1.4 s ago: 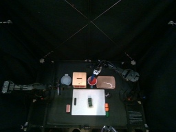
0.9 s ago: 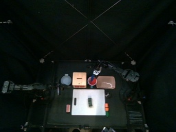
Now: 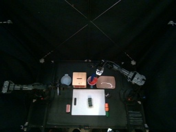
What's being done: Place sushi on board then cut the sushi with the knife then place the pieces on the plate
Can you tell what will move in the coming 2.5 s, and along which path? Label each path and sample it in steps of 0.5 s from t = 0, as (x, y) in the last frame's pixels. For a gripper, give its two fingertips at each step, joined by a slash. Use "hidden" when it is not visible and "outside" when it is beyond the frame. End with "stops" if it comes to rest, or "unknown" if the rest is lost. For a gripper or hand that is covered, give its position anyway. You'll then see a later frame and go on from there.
red plastic knife: (95, 80) (97, 79) (98, 83) (96, 88) (95, 89) (92, 93)
left gripper: (70, 88)/(70, 87) (70, 88)/(70, 87) (71, 88)/(71, 87) (72, 89)/(72, 88) (76, 92)/(76, 88) (81, 95)/(80, 87)
right gripper: (97, 78)/(96, 77) (100, 78)/(99, 77) (101, 82)/(101, 81) (101, 88)/(101, 87) (99, 90)/(99, 88) (96, 93)/(96, 92)

